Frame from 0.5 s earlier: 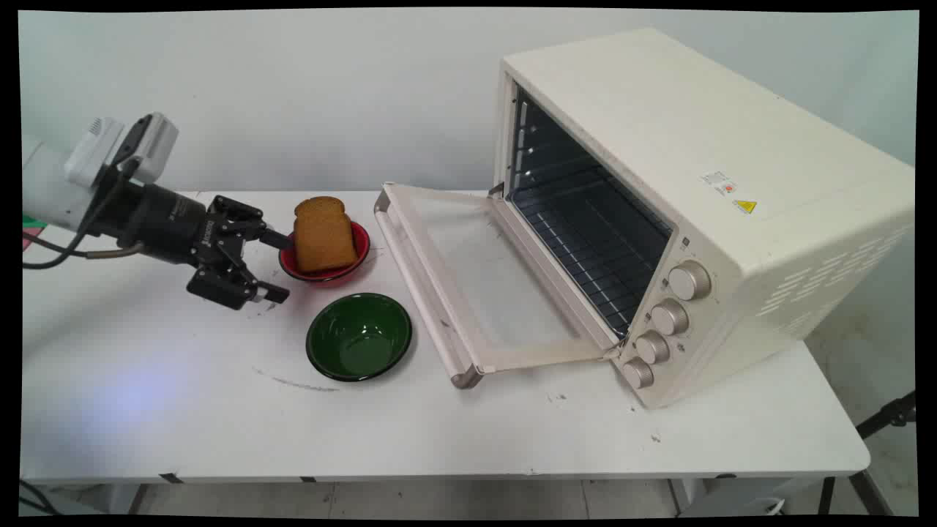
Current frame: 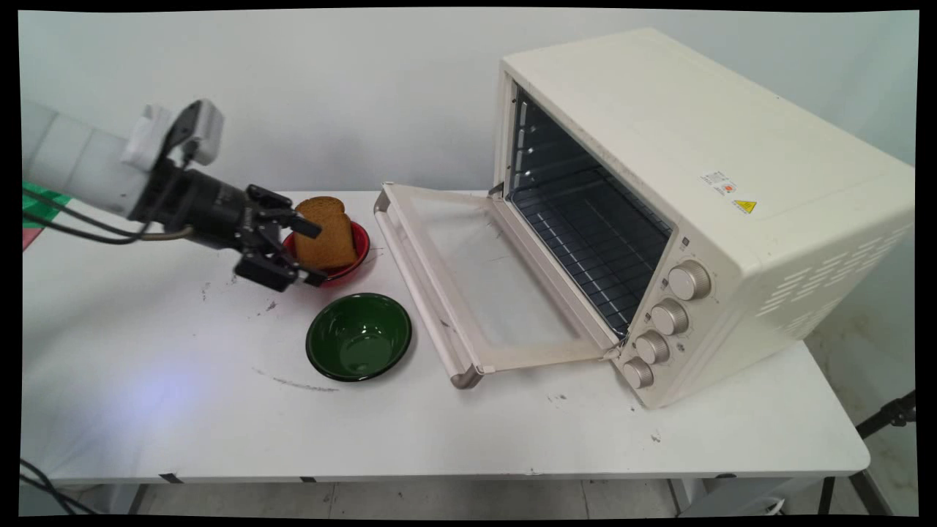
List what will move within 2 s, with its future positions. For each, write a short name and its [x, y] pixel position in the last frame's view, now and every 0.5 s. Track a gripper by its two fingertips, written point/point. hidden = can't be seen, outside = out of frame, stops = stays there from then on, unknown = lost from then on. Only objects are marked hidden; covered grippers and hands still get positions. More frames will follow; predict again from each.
black robot gripper: [319, 231]/[325, 280] [347, 247]/[351, 283] [375, 263]/[378, 287] [402, 276]/[404, 288] [423, 250]/[421, 261]

